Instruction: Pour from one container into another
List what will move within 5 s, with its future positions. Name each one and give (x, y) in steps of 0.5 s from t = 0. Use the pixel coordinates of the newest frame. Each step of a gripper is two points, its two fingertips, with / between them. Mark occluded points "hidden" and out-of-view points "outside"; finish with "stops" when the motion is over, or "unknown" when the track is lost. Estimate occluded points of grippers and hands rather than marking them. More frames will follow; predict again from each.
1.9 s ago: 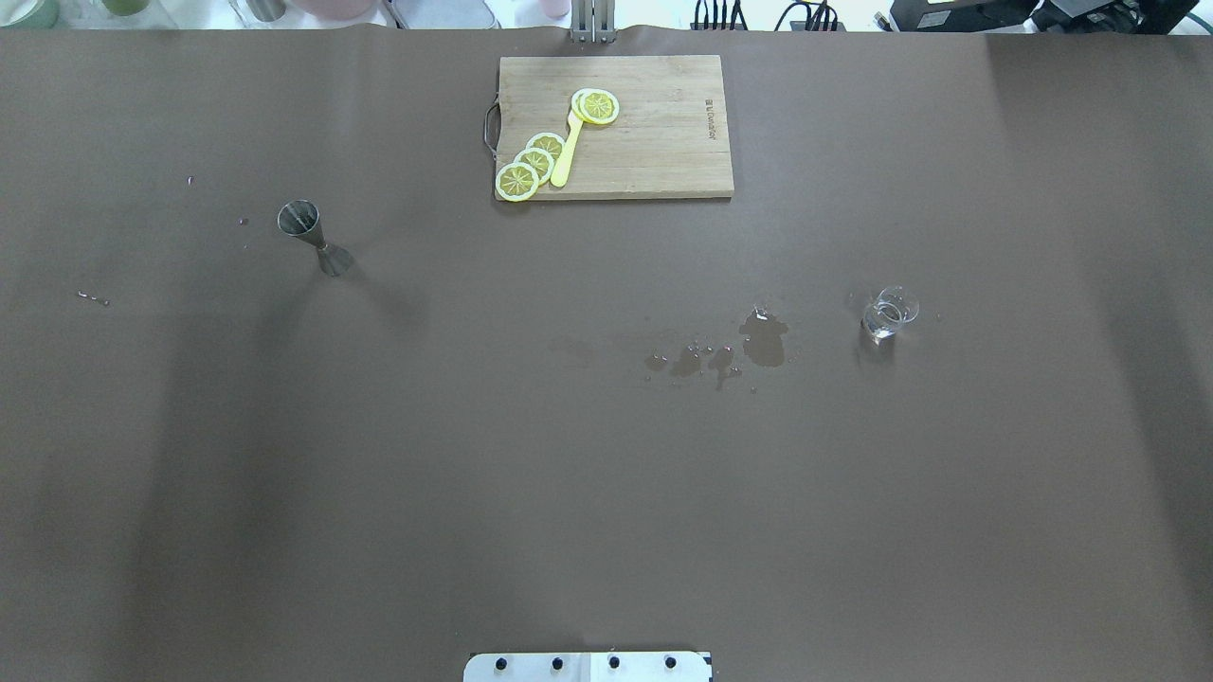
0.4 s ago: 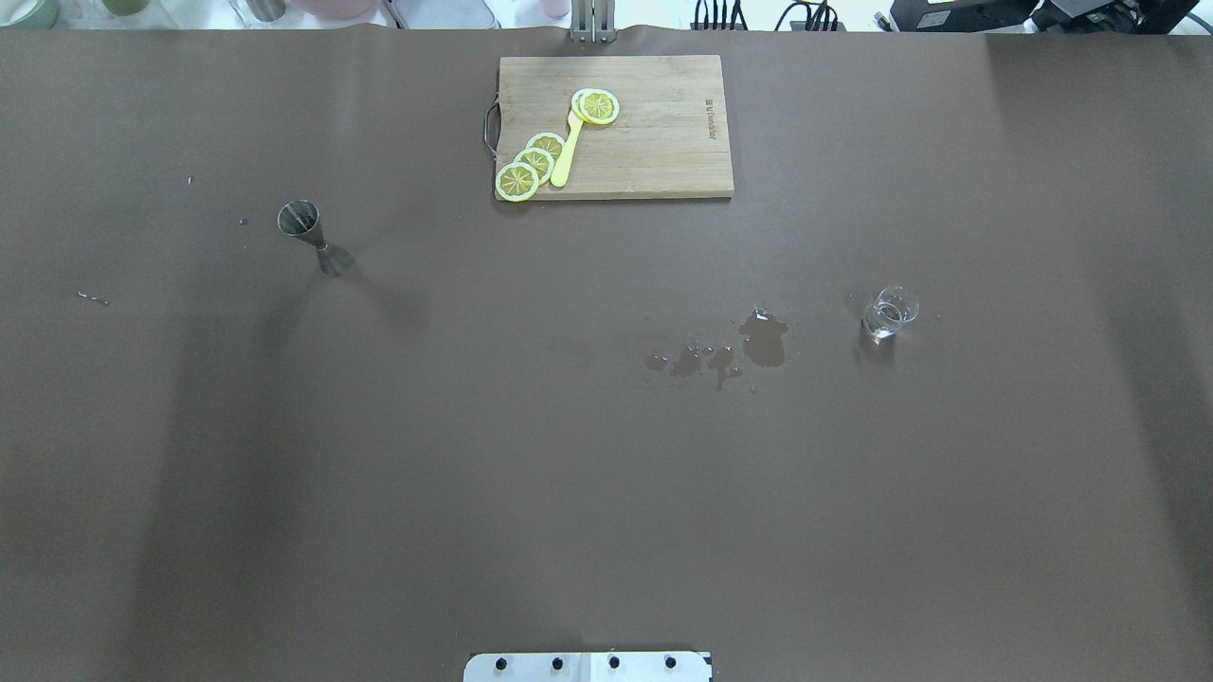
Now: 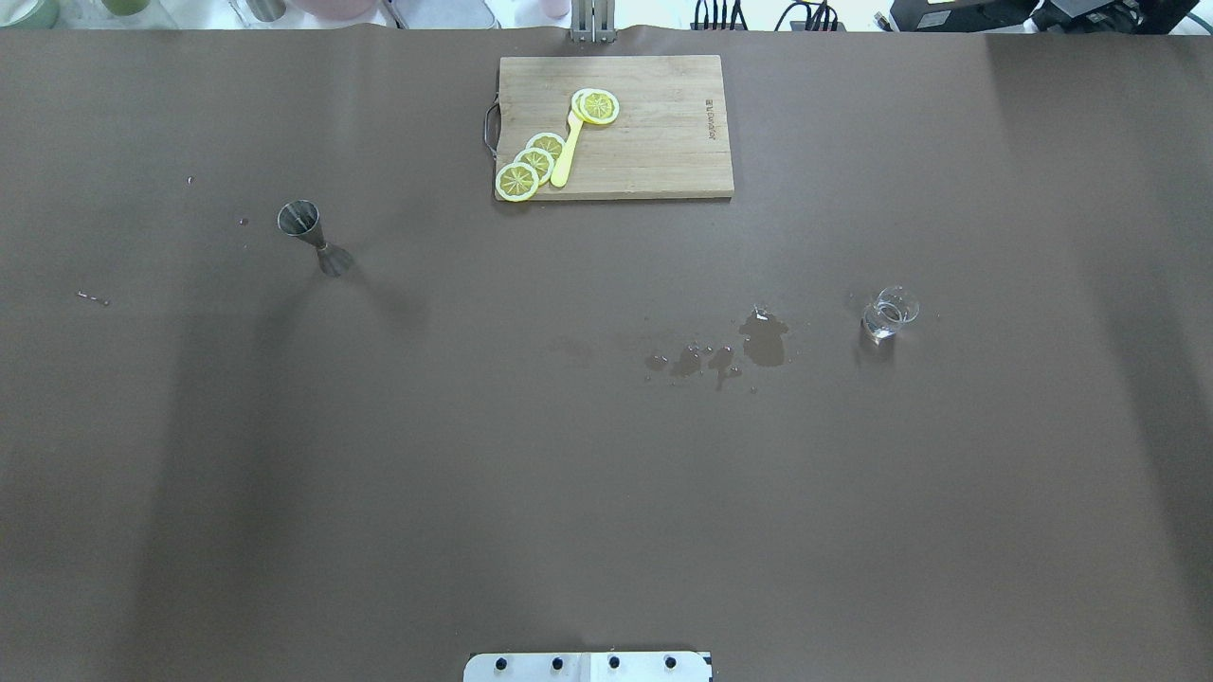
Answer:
robot's left gripper: outside outside outside outside outside outside outside outside/(82, 182) (149, 240)/(234, 207) (231, 277)/(313, 247) (267, 307)/(345, 282)
robot's right gripper: outside outside outside outside outside outside (1199, 324)/outside (1157, 321)/(1174, 277) (1125, 316)/(1138, 269) (1066, 304)/(1072, 247) (1025, 329)/(1027, 269)

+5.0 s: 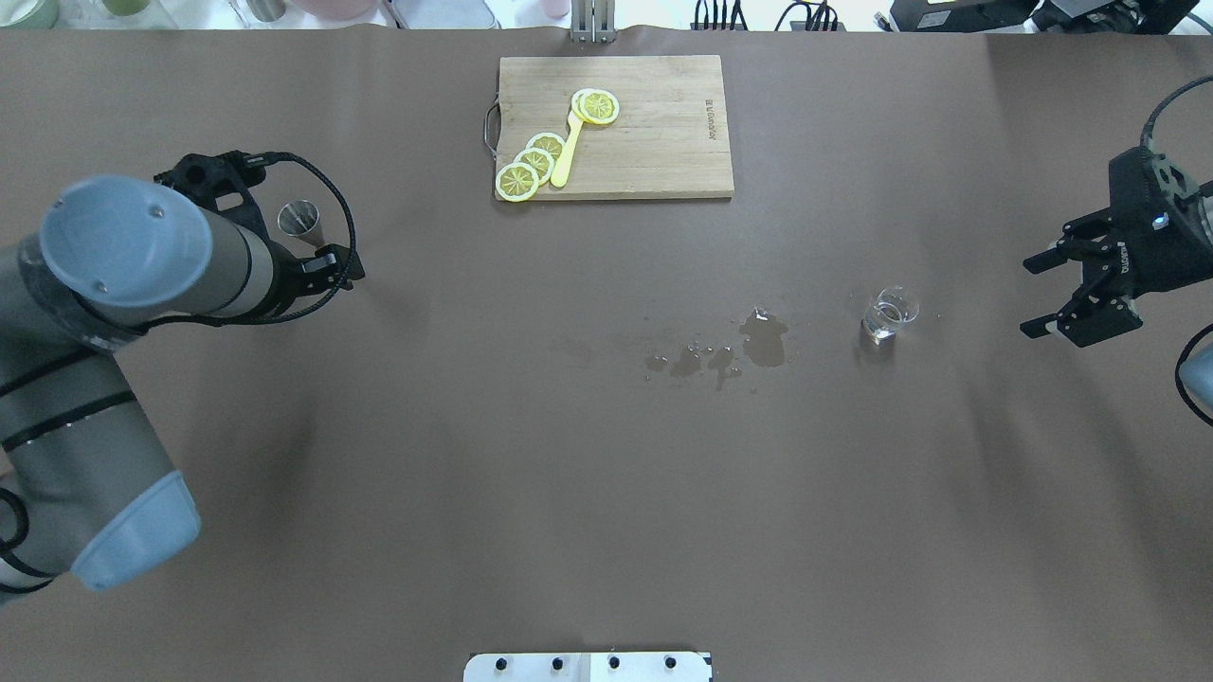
robot's left gripper: (267, 308)/(345, 283) (277, 312)/(356, 296) (303, 291)/(374, 277) (288, 274)/(359, 260) (285, 275)/(354, 261) (283, 275)/(351, 260) (284, 266)/(350, 250) (272, 251)/(339, 236) (283, 248)/(349, 232) stops
robot's right gripper: (1024, 329)/(1027, 269) (1010, 351)/(1012, 289) (971, 369)/(977, 307) (936, 354)/(948, 294) (916, 340)/(929, 283) (905, 335)/(918, 279) (891, 337)/(904, 282) (880, 338)/(893, 285) stops

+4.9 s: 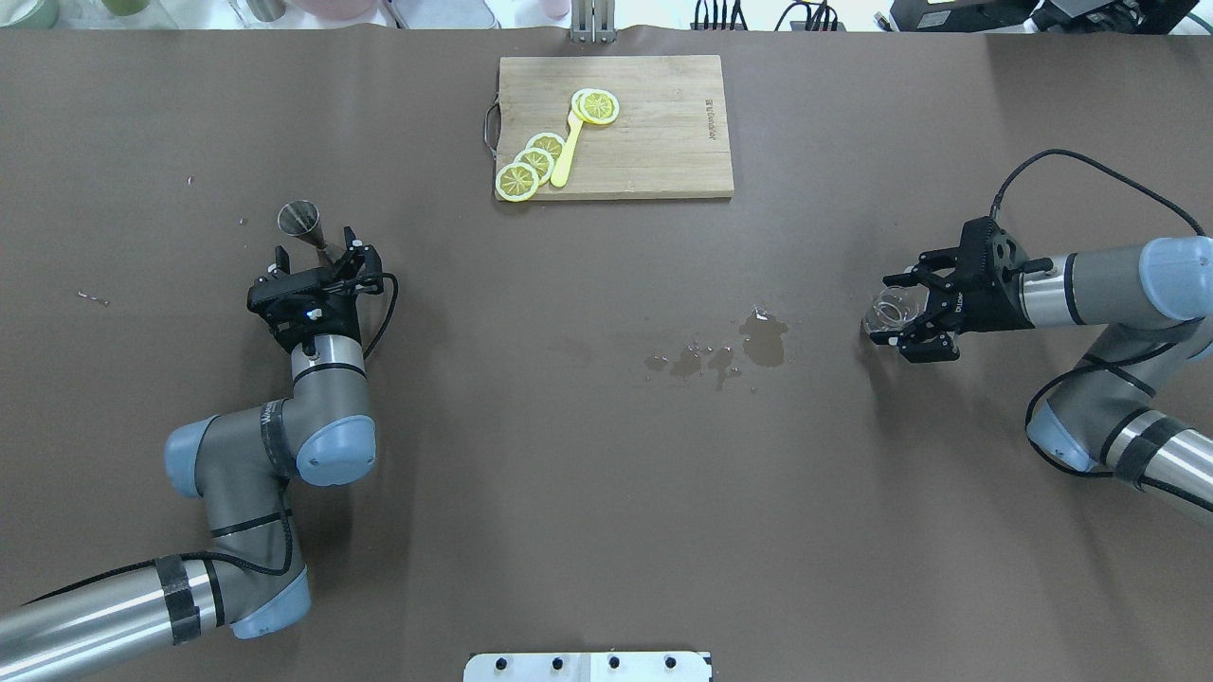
steel jigger: (315, 239) (315, 239) (315, 239) (315, 239) (315, 239) (315, 239) (315, 239) (310, 231) (316, 198) (353, 175) (414, 167)
robot's left gripper: (286, 249)/(348, 232) (289, 251)/(350, 234) (296, 248)/(345, 236) (296, 244)/(340, 233) (296, 242)/(338, 231) (297, 240)/(338, 230) (303, 238)/(336, 229) (309, 234)/(325, 230) (312, 200)/(329, 197) (349, 184)/(366, 184) (414, 176)/(431, 178)
robot's right gripper: (872, 337)/(884, 285) (875, 339)/(886, 287) (878, 346)/(887, 292) (888, 352)/(895, 298) (894, 354)/(901, 300) (896, 353)/(901, 299) (899, 343)/(903, 289) (893, 335)/(897, 281) (885, 341)/(889, 287) stops

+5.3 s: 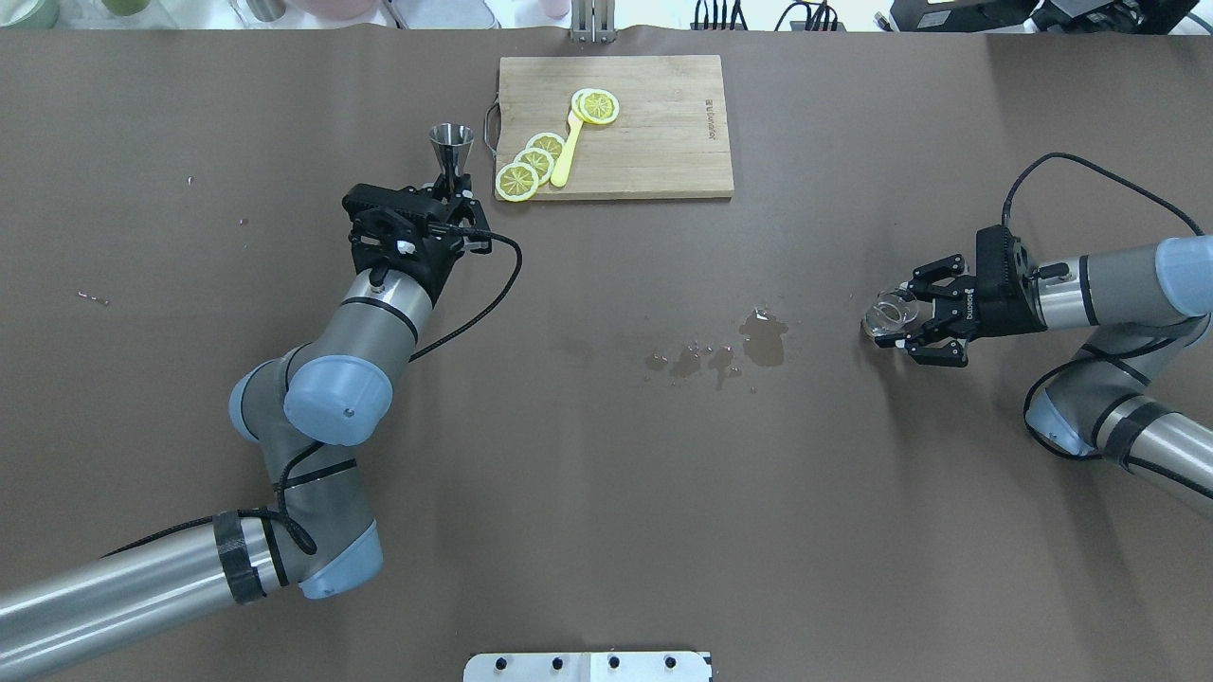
steel jigger: (453, 165) (537, 209) (605, 267) (613, 274) (620, 280) (621, 284) (625, 298) (619, 300) (613, 301) stops
small glass measuring cup: (889, 314) (890, 313) (896, 304) (883, 276) (871, 249) (853, 231) (824, 229) (798, 227) (772, 225) (747, 225) (720, 231)
robot's left gripper: (451, 178)/(468, 182) (538, 225)/(554, 232) (598, 279)/(612, 289) (613, 291)/(627, 303) (616, 291)/(629, 303) (616, 292)/(629, 304) (619, 310)/(631, 324) (601, 329)/(612, 343) (610, 322)/(621, 337) (607, 308)/(618, 323) (606, 306)/(617, 321)
robot's right gripper: (877, 342)/(880, 300) (876, 336)/(878, 305) (881, 324)/(884, 293) (873, 308)/(875, 276) (854, 276)/(855, 241) (840, 262)/(836, 224) (815, 265)/(806, 226) (786, 259)/(774, 220) (766, 259)/(754, 219) (746, 262)/(734, 223) (722, 267)/(712, 227)

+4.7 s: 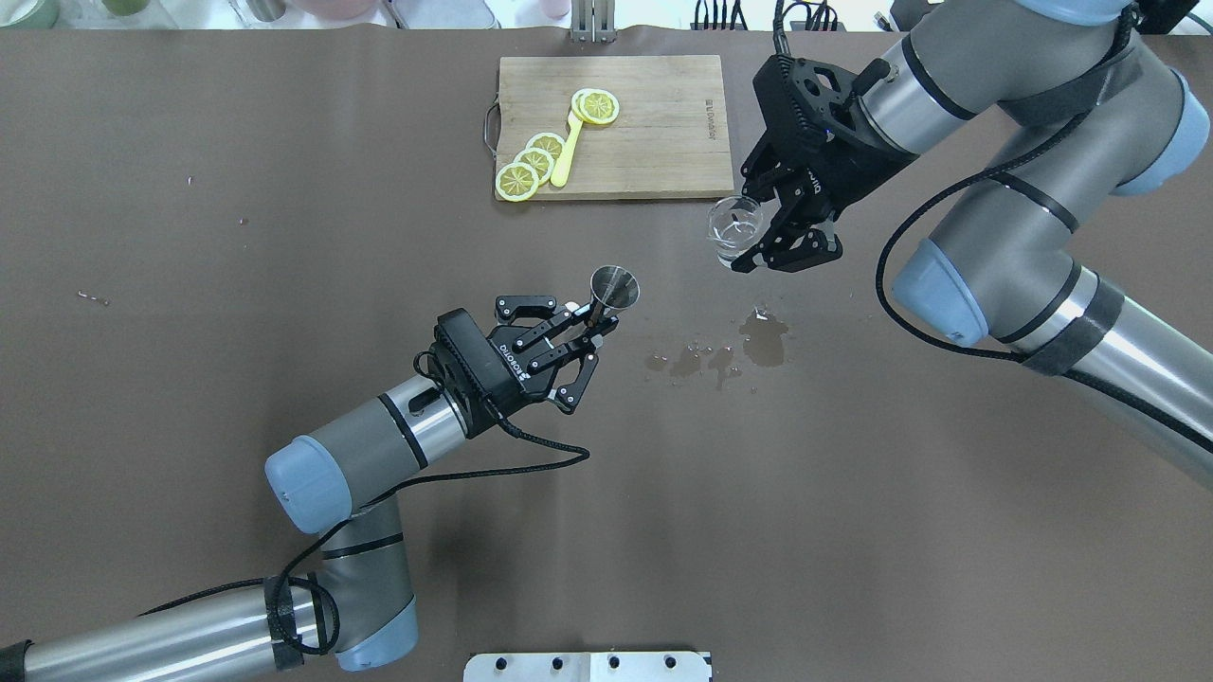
small glass measuring cup: (735, 231) (707, 234) (686, 250) (675, 254) (664, 258) (655, 260) (653, 253) (648, 248) (642, 245) (635, 244) (633, 241)
robot's right gripper: (737, 267)/(726, 227) (708, 273)/(698, 232) (691, 290)/(682, 248) (684, 291)/(676, 248) (671, 301)/(663, 258) (667, 301)/(660, 257) (669, 295)/(663, 251) (666, 291)/(660, 248) (664, 289)/(660, 246) (654, 285)/(650, 242) (652, 283)/(649, 241)

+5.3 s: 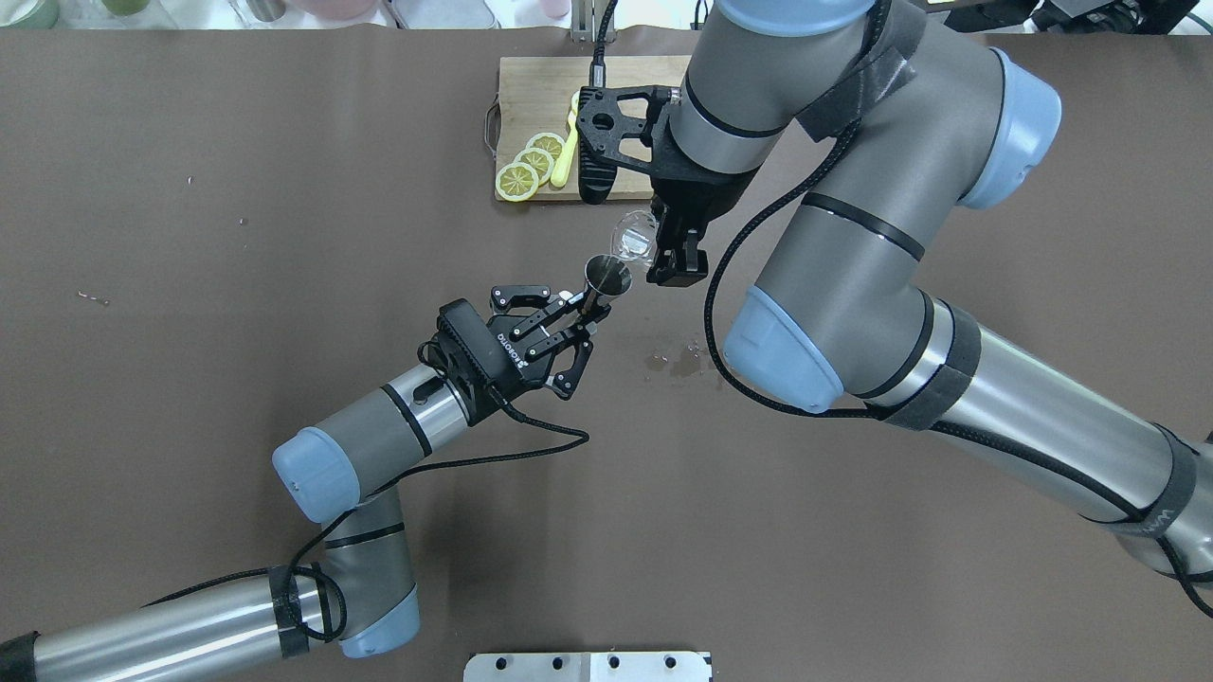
small glass measuring cup: (635, 239) (639, 231) (635, 241) (641, 256) (645, 265) (647, 261) (640, 249) stops
robot's right gripper: (656, 280)/(653, 238) (662, 270)/(658, 227) (659, 278)/(653, 235) (666, 290)/(658, 246) (669, 300)/(659, 257) (681, 293)/(670, 250) (667, 279)/(657, 237) stops

